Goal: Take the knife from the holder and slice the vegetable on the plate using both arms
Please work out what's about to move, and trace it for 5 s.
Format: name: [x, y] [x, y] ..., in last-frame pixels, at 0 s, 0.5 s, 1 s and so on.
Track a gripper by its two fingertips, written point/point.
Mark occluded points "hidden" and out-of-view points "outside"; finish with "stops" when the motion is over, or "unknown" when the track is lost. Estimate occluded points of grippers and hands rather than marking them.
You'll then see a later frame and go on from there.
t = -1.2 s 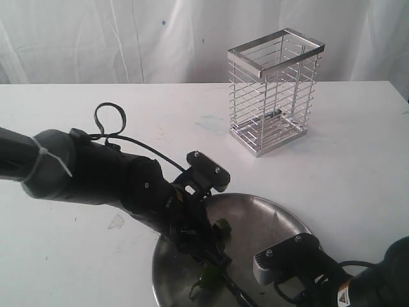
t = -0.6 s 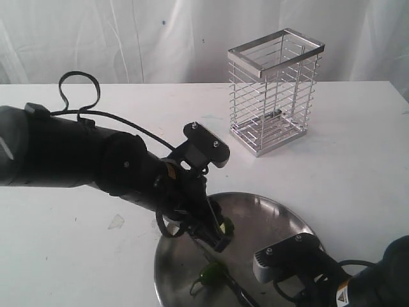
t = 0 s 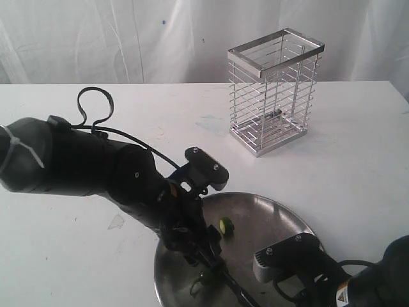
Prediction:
black knife: [236, 288] [235, 289] [236, 288] [237, 287] [238, 287] [238, 287] [242, 283] [246, 279] [247, 275] [249, 264] [258, 246]
green cucumber with stem: [212, 274] [210, 275] [213, 273] [215, 271] [216, 270] [217, 269] [217, 260] [212, 248] [210, 240] hidden hidden
robot's left gripper: [187, 223]/[216, 247] [188, 227]/[217, 249] [189, 201]/[218, 226] [180, 225]/[208, 249] [173, 221]/[201, 248] [189, 240]/[217, 270] [198, 253]/[215, 266] [202, 241]/[221, 251] [201, 243]/[221, 253] [202, 233]/[221, 245] [190, 231]/[209, 242]
robot's right gripper: outside outside outside outside outside outside outside outside outside outside/[279, 302] [279, 291]/[289, 283]

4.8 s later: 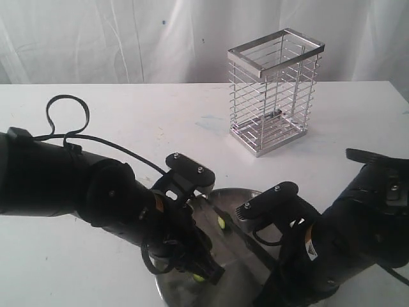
black knife: [254, 248] [265, 243] [263, 244] [266, 251] stops
thick cucumber piece: [224, 221] [235, 217] stops
robot's left gripper: [187, 239]/[206, 250] [186, 231]/[214, 245] [186, 225]/[217, 238] [184, 189]/[188, 191] [149, 201]/[151, 202] [149, 201]/[151, 202] [149, 201]/[151, 202] [149, 201]/[151, 202] [148, 202]/[150, 203] [53, 267]/[55, 269] [20, 294]/[22, 296]
robot's right gripper: [282, 297]/[292, 288] [281, 295]/[293, 289] [272, 294]/[292, 286] [279, 224]/[291, 222] outside outside [376, 256]/[376, 256] [352, 291]/[352, 291] [352, 293]/[352, 293] [369, 274]/[369, 274] outside

